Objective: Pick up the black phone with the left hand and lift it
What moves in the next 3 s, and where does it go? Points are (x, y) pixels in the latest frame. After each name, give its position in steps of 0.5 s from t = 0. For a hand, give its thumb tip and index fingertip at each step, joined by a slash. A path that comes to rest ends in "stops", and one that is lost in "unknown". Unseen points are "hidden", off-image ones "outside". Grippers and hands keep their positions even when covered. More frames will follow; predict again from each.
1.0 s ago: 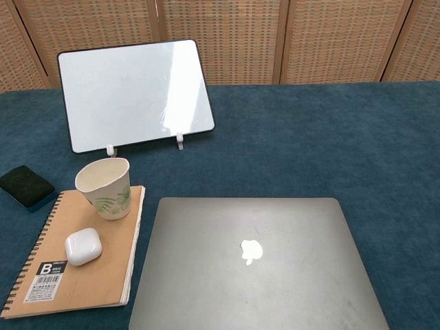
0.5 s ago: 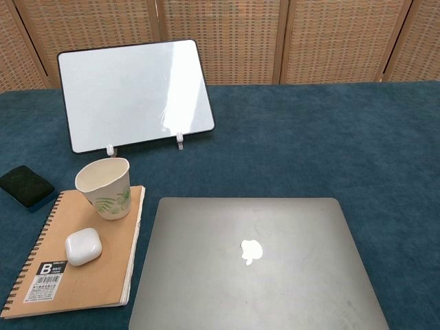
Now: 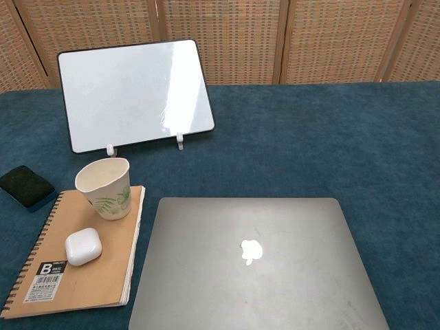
black phone-like block with blue base: (27, 188) (27, 188) (27, 188) (29, 190) (26, 120) (67, 94) (91, 94)
left robot hand: outside (0, 187)/(27, 142) (14, 203)/(55, 161) (23, 206)/(41, 180) (23, 140)/(35, 110) (63, 111)/(75, 83) (86, 108)/(99, 83)

